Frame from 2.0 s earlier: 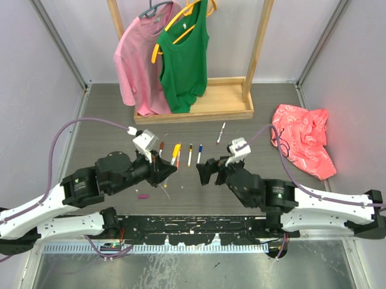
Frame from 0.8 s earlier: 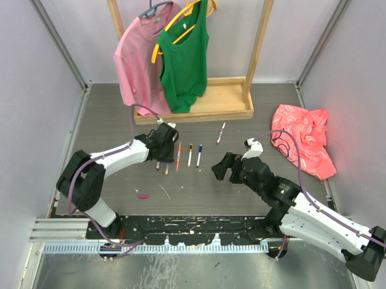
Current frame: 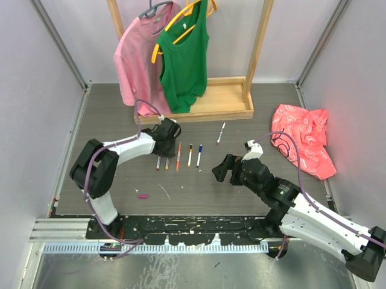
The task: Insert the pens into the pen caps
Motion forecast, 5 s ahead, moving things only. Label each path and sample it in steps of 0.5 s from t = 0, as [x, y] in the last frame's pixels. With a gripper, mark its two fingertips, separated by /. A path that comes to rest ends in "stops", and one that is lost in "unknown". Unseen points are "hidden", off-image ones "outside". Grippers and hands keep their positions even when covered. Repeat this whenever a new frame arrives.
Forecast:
white pen with magenta tip: [221, 133] [221, 133] [221, 133] [221, 133] hidden hidden [221, 133] [222, 132] [225, 133] [218, 135] [184, 147]
robot's left gripper: [168, 155]/[170, 155] [167, 156]/[170, 156] [165, 151]/[171, 151] [156, 133]/[164, 135] [134, 155]/[144, 158] [127, 161]/[138, 163] [123, 164]/[134, 165] [123, 164]/[135, 166] [123, 164]/[135, 166] [132, 160]/[143, 163] [145, 156]/[153, 158]
robot's right gripper: [214, 170]/[232, 171] [213, 171]/[231, 173] [213, 171]/[231, 173] [216, 167]/[234, 168] [216, 150]/[230, 150] [218, 133]/[228, 134] [219, 131]/[225, 131] [222, 130]/[224, 130] [225, 128]/[227, 128] [219, 132]/[220, 133] [183, 143]/[184, 143]

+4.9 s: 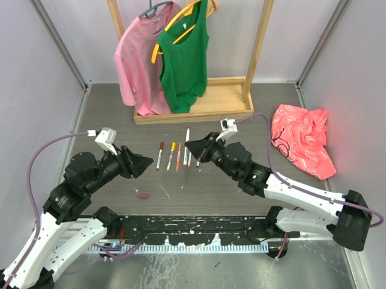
white pen with magenta tip: [186, 147] [165, 152] [153, 153] [152, 154] [148, 155] [133, 159] [107, 157] [94, 158] stops
robot's left gripper: [143, 156]/[152, 158] [148, 155]/[157, 157] [151, 155]/[158, 156] [155, 156]/[156, 156] [153, 156]/[154, 156] [136, 162]/[137, 163] [115, 159]/[116, 160] [98, 157]/[99, 157] stops
robot's right gripper: [187, 142]/[188, 142] [165, 148]/[166, 148] [154, 149]/[154, 149] [151, 150]/[152, 150] [152, 152]/[158, 150] [165, 165]/[173, 159] [147, 192]/[152, 185] [138, 203]/[141, 196] [139, 201]/[142, 194] [140, 198]/[143, 191] [142, 197]/[144, 192]

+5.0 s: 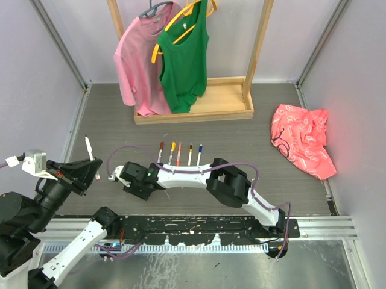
white pen with magenta tip: [92, 158] [94, 158] [124, 158] [138, 161] [140, 161] [141, 161] [141, 163] [153, 164] [163, 164] [187, 178] [188, 174]
magenta pen cap: hidden hidden hidden hidden hidden hidden hidden [198, 159] [209, 146] [220, 147] [209, 149]
robot's left gripper: [99, 157]/[100, 158] [100, 158]/[102, 158] [128, 160]/[129, 160] [143, 163]/[144, 164] [144, 164]/[145, 164] [144, 164]/[145, 164] [145, 165]/[146, 166] [156, 167]/[157, 168] [164, 166]/[165, 166] [188, 179]/[189, 180] [190, 176]/[190, 177]
robot's right gripper: [142, 197]/[144, 192] [148, 196]/[149, 194] [178, 187]/[180, 185] [210, 180]/[212, 180] [214, 185]/[216, 184] [212, 187]/[216, 186] [212, 186]/[215, 185] [200, 159]/[202, 159] [207, 144]/[208, 144] [218, 147]/[219, 146] [206, 148]/[206, 147]

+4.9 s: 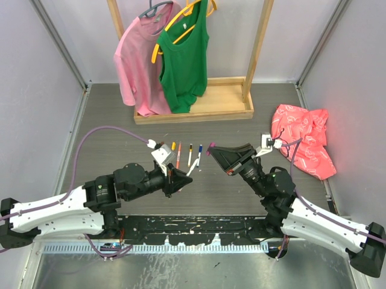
white pen with magenta tip: [189, 174] [187, 174] [188, 174] [189, 174] [189, 173] [188, 172] [188, 170] [185, 168] [183, 167] [181, 168] [187, 175]
magenta pen cap: [210, 149] [203, 150] [202, 150] [202, 149] [199, 150] [197, 152] [194, 150] [191, 150] [187, 149] [186, 152] [193, 160]
robot's left gripper: [190, 176]/[191, 178] [188, 176]/[189, 177] [189, 176]/[190, 177] [190, 176]/[191, 178] [190, 176]/[191, 177] [189, 175]/[190, 176] [190, 171]/[191, 172] [190, 167]/[191, 168] [187, 164]/[188, 165] [184, 170]/[185, 171] [190, 177]/[191, 178]
robot's right gripper: [208, 147]/[208, 147] [200, 149]/[201, 148] [201, 148]/[202, 147] [201, 147]/[201, 146] [198, 148]/[199, 147] [196, 150]/[196, 150] [193, 149]/[193, 148] [190, 150]/[191, 149] [189, 158]/[191, 155] [195, 151]/[201, 145] [191, 149]/[197, 145]

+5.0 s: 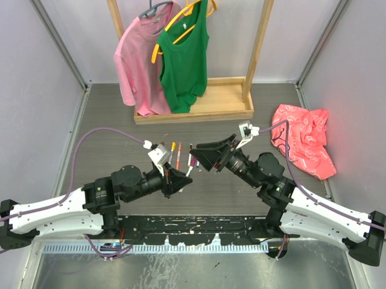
white pen with magenta tip: [188, 176] [188, 177] [187, 175] [186, 174] [184, 170] [176, 168] [166, 173] hidden [167, 161] [164, 161] [160, 161]
magenta pen cap: [194, 161] [194, 162] [193, 160] [192, 159] [189, 154] [182, 154] [173, 161] hidden [172, 146] [168, 146] [163, 146]
robot's left gripper: [190, 177]/[191, 178] [190, 178]/[191, 179] [189, 175]/[190, 177] [189, 174]/[190, 175] [186, 167]/[187, 168] [179, 164]/[180, 165] [161, 177]/[162, 179] [158, 180]/[159, 181] [175, 154]/[177, 155] [188, 149]/[189, 150] [179, 159]/[180, 160]
robot's right gripper: [191, 149]/[197, 145] [188, 150]/[193, 146] [188, 151]/[192, 148] [188, 151]/[189, 150] [184, 146]/[185, 145] [177, 146]/[178, 145] [163, 164]/[164, 163] [161, 167]/[163, 166] [169, 133]/[171, 132] [176, 128]/[181, 126] [197, 148]/[206, 143]

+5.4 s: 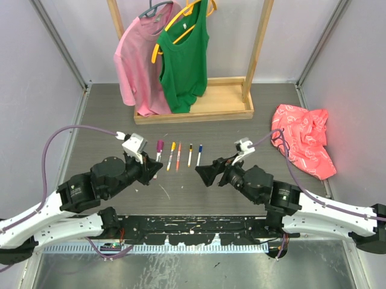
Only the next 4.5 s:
white pen with magenta tip: [157, 161] [153, 156] [150, 152] [147, 151] [148, 154] [149, 156] stops
robot's left gripper: [160, 162]/[161, 163] [151, 158]/[152, 159] [149, 154]/[151, 154] [146, 154]/[148, 155] [148, 158]/[150, 158] [147, 159]/[150, 159] [146, 157]/[150, 157] [142, 137]/[149, 138] [123, 154]/[136, 157] [111, 161]/[134, 164]
robot's right gripper: [196, 167]/[212, 161] [191, 181]/[210, 175] [190, 185]/[209, 179] [192, 187]/[210, 181] [193, 188]/[210, 182] [193, 189]/[210, 183] [193, 190]/[211, 184] [198, 180]/[218, 174] [207, 168]/[229, 160] [214, 167]/[236, 157]

